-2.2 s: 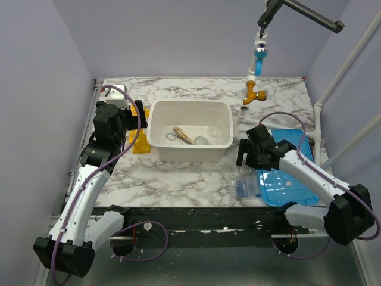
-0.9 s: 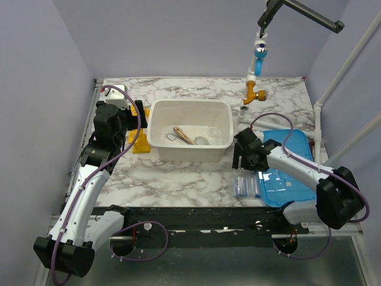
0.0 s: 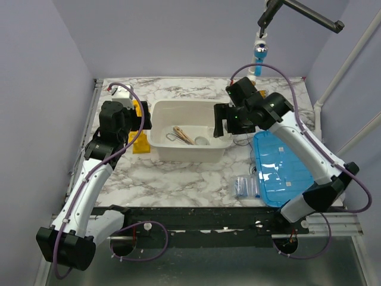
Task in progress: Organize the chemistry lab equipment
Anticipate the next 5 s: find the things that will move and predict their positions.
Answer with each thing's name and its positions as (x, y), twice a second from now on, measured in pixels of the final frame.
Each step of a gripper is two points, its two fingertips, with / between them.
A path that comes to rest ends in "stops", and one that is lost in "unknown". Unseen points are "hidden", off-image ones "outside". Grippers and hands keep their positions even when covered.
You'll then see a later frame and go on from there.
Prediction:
small clear glass flask: (226, 135) (207, 129) (208, 140) hidden (211, 141) (211, 142) (212, 142) (212, 142) (208, 142) (203, 142) (203, 142)
metal tongs: (177, 138) (177, 138) (177, 138) (177, 137) (177, 136) (177, 136) (177, 136) (177, 136) (174, 135) (171, 133) (171, 133)
small round whitish dish: (202, 142) (202, 142) (202, 142) (200, 140) (200, 140) (199, 138) (199, 138) (199, 138) (195, 138) (191, 137) (191, 137)
robot's right gripper: (216, 134)/(236, 132) (198, 131)/(216, 127) (198, 148)/(215, 144) (198, 150)/(214, 146) (192, 140)/(211, 135) (196, 119)/(218, 115) (235, 142)/(258, 143) (242, 177)/(264, 182) (223, 189)/(244, 189) (223, 192)/(237, 189) (226, 184)/(235, 183)

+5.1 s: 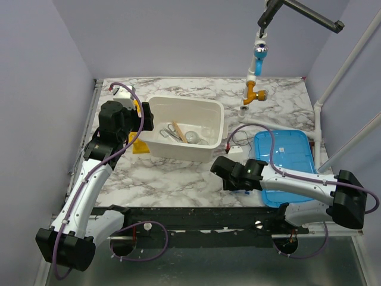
clear bag of blue-capped tubes: (240, 187) (242, 186) (243, 185) (246, 182) hidden hidden hidden (197, 133) (195, 133) stops
robot's left gripper: (130, 113)/(152, 115) (130, 113)/(152, 115) (130, 113)/(152, 114) (130, 113)/(152, 114) (130, 113)/(152, 114) (130, 114)/(153, 115) (130, 114)/(152, 115) (130, 114)/(152, 115) (130, 114)/(153, 115) (134, 118)/(156, 119) (136, 125)/(152, 125)
robot's right gripper: (226, 184)/(234, 183) (221, 186)/(238, 183) (227, 185)/(239, 183) (233, 177)/(240, 176) (229, 146)/(237, 147) (191, 116)/(199, 114) (189, 126)/(196, 125) (187, 130)/(197, 127) (182, 127)/(199, 123) (202, 126)/(222, 122) (237, 143)/(258, 144)

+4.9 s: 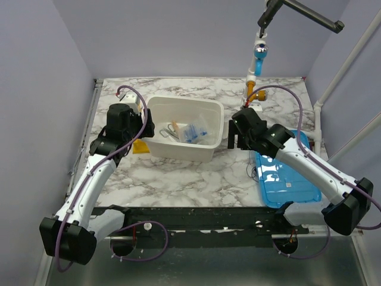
blue plastic lid: (287, 168) (287, 168) (287, 168) (287, 168) (287, 168) (287, 173) (289, 173) (287, 166) (270, 153) (255, 144) (252, 141)
robot's left gripper: (136, 124)/(153, 125) (136, 128)/(150, 128) (138, 130)/(149, 130) (141, 130)/(147, 130) (148, 136)/(154, 136) (147, 138)/(157, 138) (140, 135)/(158, 135) (139, 125)/(160, 129) (194, 129)/(209, 143) (233, 144)/(248, 157) (242, 150)/(245, 152)
robot's right gripper: (232, 142)/(252, 142) (245, 144)/(267, 146) (249, 141)/(270, 143) (251, 141)/(270, 142) (254, 143)/(268, 143) (259, 141)/(263, 142) (265, 139)/(265, 139) (270, 129)/(270, 129) (261, 113)/(261, 113) (254, 105)/(254, 105) (256, 105)/(256, 105)

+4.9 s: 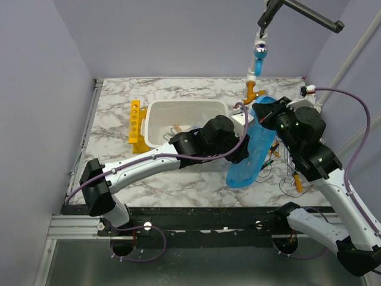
white plastic bin: (187, 129) (187, 129) (187, 129) (181, 121) (181, 118) stops
blue plastic lid: (252, 142) (249, 134) (236, 120) (229, 121) (222, 130) (228, 127) (224, 127) (237, 128) (255, 128) (274, 125) (279, 124)
clear bag of blue-capped tubes: (198, 132) hidden hidden (192, 121) (190, 119) (189, 118) hidden hidden (189, 118) hidden hidden
wooden test tube clamp: (182, 134) (182, 134) hidden (175, 127) (173, 125) (173, 124) (173, 124) (173, 124) (173, 124) hidden hidden
metal tongs: (174, 136) (174, 136) hidden (168, 131) (167, 129) (167, 129) (167, 129) (167, 129) (167, 129) hidden hidden
robot's left gripper: (242, 149)/(248, 155) (236, 142)/(239, 145) (211, 123)/(214, 127) (197, 128)/(200, 132) (200, 134)/(202, 138) (208, 135)/(210, 138) (206, 139)/(207, 142) (200, 138)/(208, 157) (184, 133)/(197, 156) (188, 115)/(199, 135) (196, 120)/(203, 133)
robot's right gripper: (255, 104)/(255, 104) (255, 100)/(262, 104) (258, 101)/(265, 105) (258, 97)/(258, 106) (267, 99)/(263, 114) (268, 107)/(266, 117) (266, 115)/(266, 118) (273, 124)/(273, 126) (294, 126)/(294, 128) (313, 127)/(313, 129) (318, 128)/(318, 130)

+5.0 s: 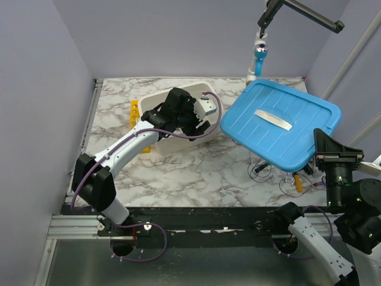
white plastic bin: (180, 117) (180, 117) (186, 126) (189, 136) stops
blue plastic lid: (279, 124) (280, 123) (285, 124) (283, 126) (261, 132) (221, 124) (200, 123) (191, 126) stops
robot's left gripper: (196, 120)/(203, 133) (199, 129)/(200, 132) (204, 139)/(205, 141) (203, 155)/(204, 157) (191, 131)/(200, 153) (149, 105)/(169, 115) (138, 112)/(158, 115) (132, 119)/(152, 120) (135, 125)/(153, 124) (138, 127)/(152, 127) (141, 130)/(153, 130)
robot's right gripper: (318, 128)/(318, 130) (319, 128)/(319, 130) (325, 128)/(325, 130) (323, 129)/(323, 131) (298, 128)/(298, 130) (248, 112)/(248, 114) (233, 109)/(233, 111) (224, 109)/(224, 110) (219, 108)/(219, 110) (220, 105)/(221, 107) (224, 103)/(230, 113)

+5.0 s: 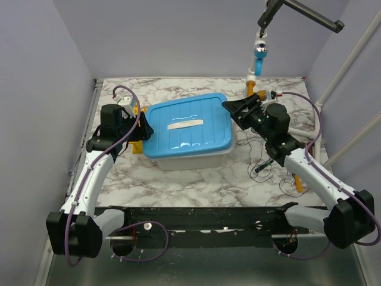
robot's right gripper: (224, 103)/(229, 112) (226, 108)/(239, 115) (220, 124)/(235, 126) (225, 123)/(232, 124) (226, 122)/(233, 122) (221, 120)/(238, 122) (229, 119)/(246, 124) (229, 127)/(237, 133) (223, 130)/(227, 135) (224, 127)/(228, 130) (224, 127)/(229, 129)

